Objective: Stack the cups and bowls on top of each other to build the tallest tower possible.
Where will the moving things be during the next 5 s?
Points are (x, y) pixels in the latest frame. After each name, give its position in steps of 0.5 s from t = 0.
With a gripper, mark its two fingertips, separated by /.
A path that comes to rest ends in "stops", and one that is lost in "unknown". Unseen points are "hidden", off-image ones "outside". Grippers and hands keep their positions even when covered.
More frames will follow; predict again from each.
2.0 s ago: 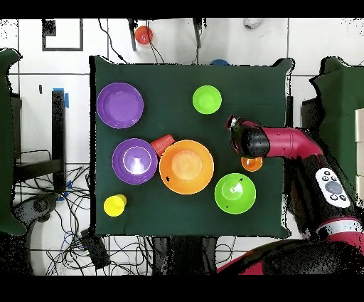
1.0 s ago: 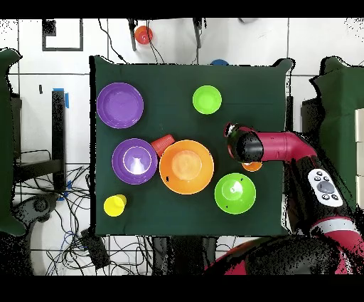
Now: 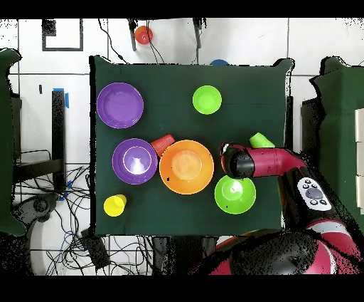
orange cup: hidden hidden hidden hidden (253, 162) (257, 165) (259, 166) (260, 168) (260, 168) (257, 165) (255, 164)
gripper: (228, 146)/(238, 148) (229, 144)/(239, 146) (229, 144)/(239, 146) (229, 145)/(239, 147) (230, 150)/(240, 152) (232, 155)/(242, 157) (237, 157)/(247, 160) (240, 158)/(250, 161) (240, 159)/(251, 162) (239, 158)/(250, 161) (238, 156)/(249, 159)

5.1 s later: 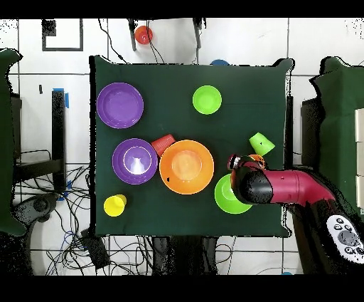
orange cup: (254, 164) (254, 164) (254, 164) (254, 164) (254, 164) (254, 164) (254, 164) (254, 164) (254, 164) (248, 164) (244, 165)
gripper: (238, 156)/(249, 159) (238, 155)/(248, 158) (237, 154)/(248, 157) (232, 157)/(243, 160) (228, 160)/(238, 163) (228, 160)/(239, 163) (234, 159)/(244, 162) (243, 160)/(254, 164) (240, 162)/(250, 166) (233, 165)/(243, 169) (230, 166)/(240, 170)

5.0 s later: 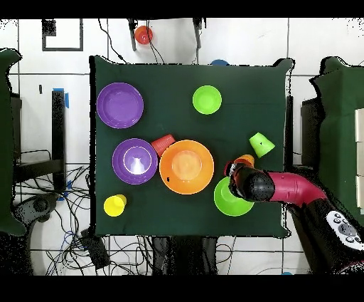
orange cup: (244, 165) (249, 167) (250, 165) (251, 162) (257, 148) (257, 134) (244, 118) (229, 99) (220, 84) hidden (226, 94)
green cup: (262, 144) (262, 144) (262, 144) (263, 144) (267, 140) (269, 138) (270, 137) hidden (268, 138) stops
gripper: (230, 166)/(240, 170) (237, 168)/(237, 168) (237, 169)/(237, 169) (241, 164)/(241, 164) (249, 152)/(249, 152) (245, 134)/(245, 134) (230, 121)/(230, 121) (220, 98)/(220, 98) (207, 88)/(207, 88) (199, 91)/(199, 91) (215, 90)/(215, 90)

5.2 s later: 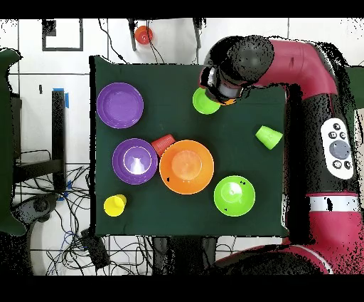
orange cup: (226, 94) (246, 85) (246, 90) (239, 91) (231, 89) (225, 88) (221, 90) (223, 92) (226, 94) (230, 93) (232, 87)
gripper: (217, 89)/(217, 89) (236, 81)/(236, 81) (236, 86)/(236, 86) (230, 89)/(230, 89) (219, 85)/(219, 85) (212, 84)/(212, 84) (209, 90)/(209, 90) (211, 90)/(211, 90) (215, 93)/(215, 93) (219, 92)/(219, 92) (220, 84)/(220, 84)

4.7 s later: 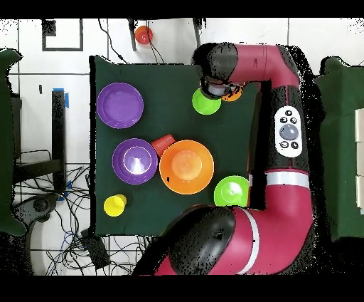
orange cup: (231, 92) (233, 83) (233, 85) (226, 100) (223, 111) (226, 114) (225, 113) (220, 109) (217, 108) (217, 108) (212, 110)
gripper: (220, 90)/(220, 90) (220, 80)/(220, 80) (221, 82)/(221, 82) (215, 98)/(215, 98) (211, 114)/(211, 114) (217, 114)/(217, 114) (214, 110)/(214, 110) (210, 107)/(210, 107) (209, 104)/(209, 104) (209, 104)/(209, 104) (205, 107)/(205, 107)

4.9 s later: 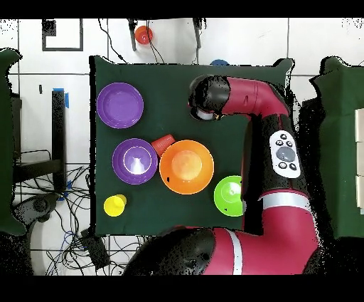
orange cup: (214, 110) (206, 112) hidden hidden hidden hidden hidden hidden hidden hidden (226, 117)
gripper: (206, 106)/(206, 106) (195, 111)/(195, 111) (191, 108)/(191, 108) (191, 102)/(191, 102) (193, 104)/(193, 104) (196, 104)/(196, 104) (197, 103)/(197, 103) (201, 104)/(201, 104) (209, 109)/(209, 109) (213, 116)/(213, 116) (216, 117)/(216, 117)

